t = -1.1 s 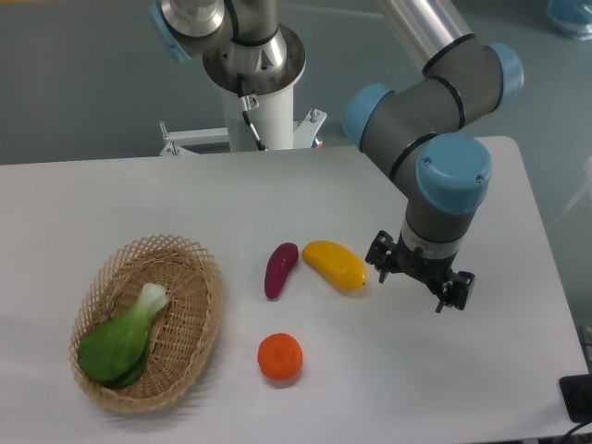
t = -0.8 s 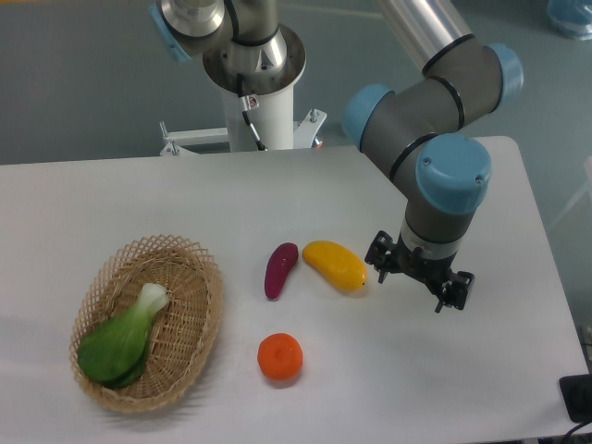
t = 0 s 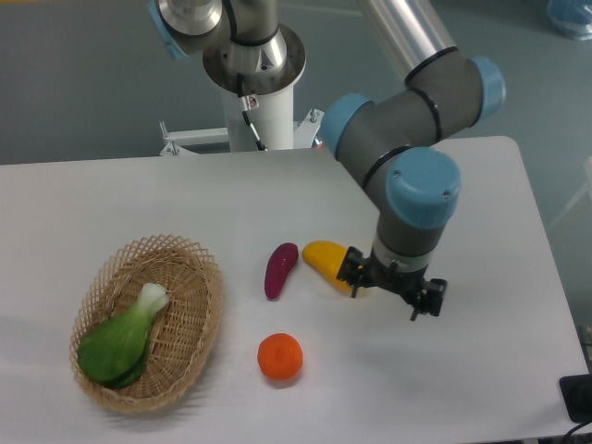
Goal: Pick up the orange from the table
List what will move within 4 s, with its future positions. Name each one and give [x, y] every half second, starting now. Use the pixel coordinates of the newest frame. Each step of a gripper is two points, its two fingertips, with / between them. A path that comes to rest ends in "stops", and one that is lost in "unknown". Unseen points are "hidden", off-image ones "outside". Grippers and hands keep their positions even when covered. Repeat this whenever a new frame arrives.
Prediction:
orange: [280, 357] [280, 357] [280, 357] [280, 357] [281, 357] [288, 359] [304, 361] [353, 344] [391, 328]
gripper: [412, 314]/[358, 293] [363, 341]/[306, 330] [313, 361]/[260, 350] [303, 364]/[252, 352] [307, 364]/[258, 352] [304, 364]/[269, 355] [304, 368]/[280, 362] [369, 355]/[343, 348] [416, 330]/[391, 320]

